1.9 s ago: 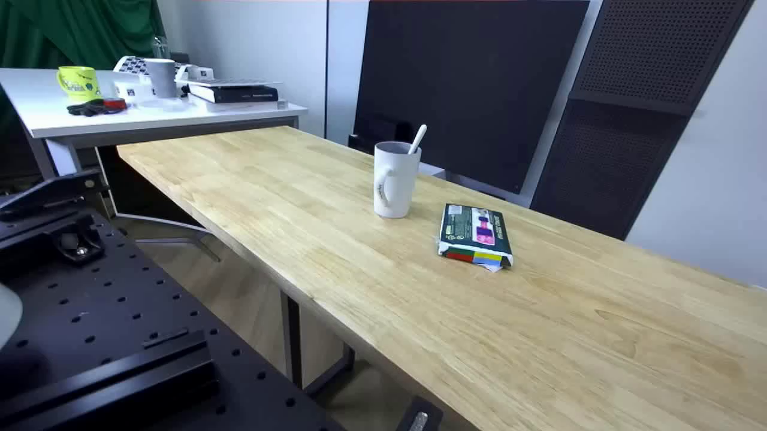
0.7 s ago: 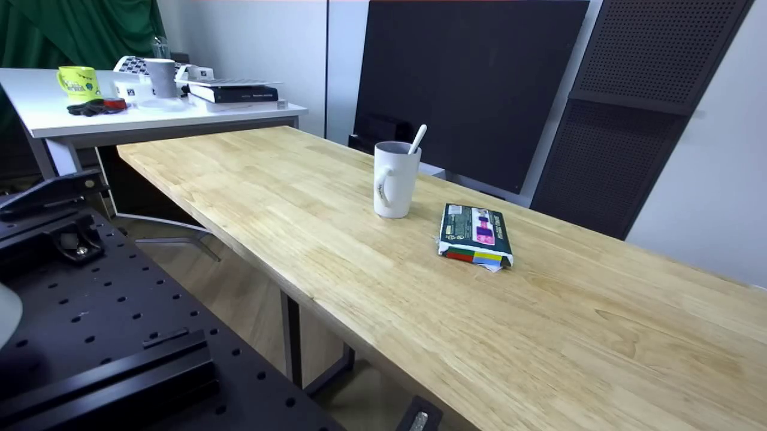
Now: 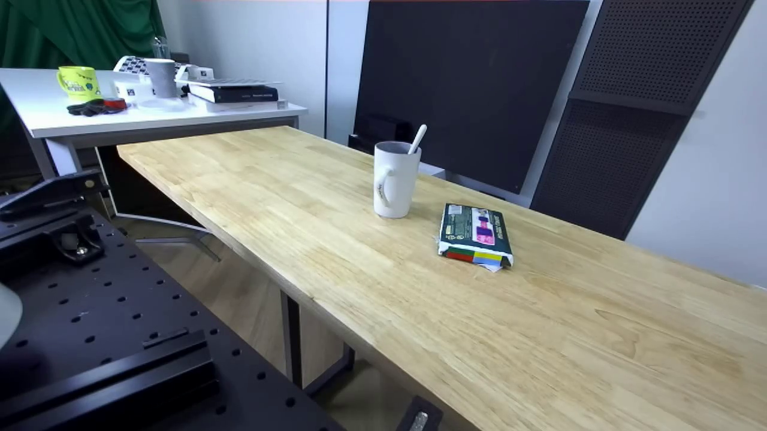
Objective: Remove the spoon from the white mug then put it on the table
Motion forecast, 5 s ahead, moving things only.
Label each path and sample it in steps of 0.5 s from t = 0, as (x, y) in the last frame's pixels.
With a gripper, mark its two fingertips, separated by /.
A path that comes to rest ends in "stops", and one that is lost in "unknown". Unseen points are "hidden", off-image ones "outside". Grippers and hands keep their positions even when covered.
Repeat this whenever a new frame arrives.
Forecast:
black two-finger gripper: outside outside outside outside outside (436, 8)/(483, 32) (428, 33)/(474, 58) (419, 59)/(462, 86) (414, 78)/(458, 106) (410, 92)/(454, 120) (406, 104)/(449, 131)

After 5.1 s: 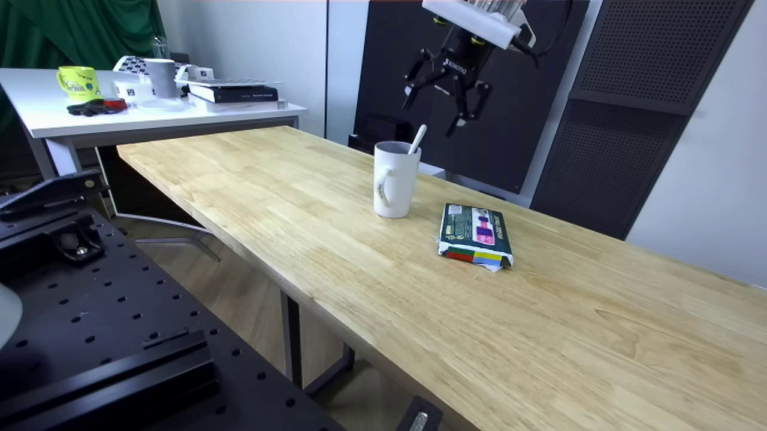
white-handled metal spoon: (405, 166) (405, 166) (405, 166) (405, 162) (406, 157) (406, 147) (407, 114) (405, 76) (385, 59) (348, 88) (320, 125)
black two-finger gripper: (405, 108)/(448, 134) (405, 114)/(447, 141) (403, 120)/(446, 146) (409, 119)/(439, 137) (415, 118)/(432, 128) (421, 111)/(427, 115) (421, 78)/(427, 81) (418, 40)/(424, 43) (399, 22)/(405, 26) (363, 56)/(369, 61) (338, 96)/(344, 102)

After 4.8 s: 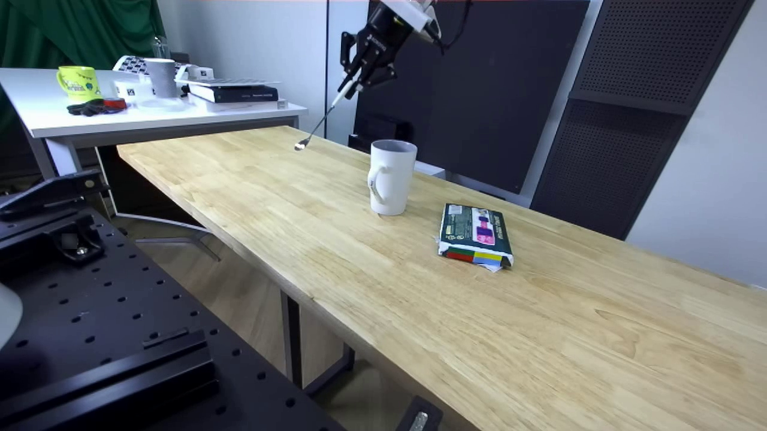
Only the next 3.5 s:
white-handled metal spoon: (326, 115) (311, 139) (296, 163) (308, 175) (325, 184) (328, 192) stops
black two-finger gripper: (344, 86)/(350, 92) (329, 111)/(335, 117) (315, 137)/(321, 142) (325, 151)/(331, 156) (339, 163)/(345, 168) (338, 166)/(357, 174) (336, 137)/(370, 147) (360, 89)/(398, 95)

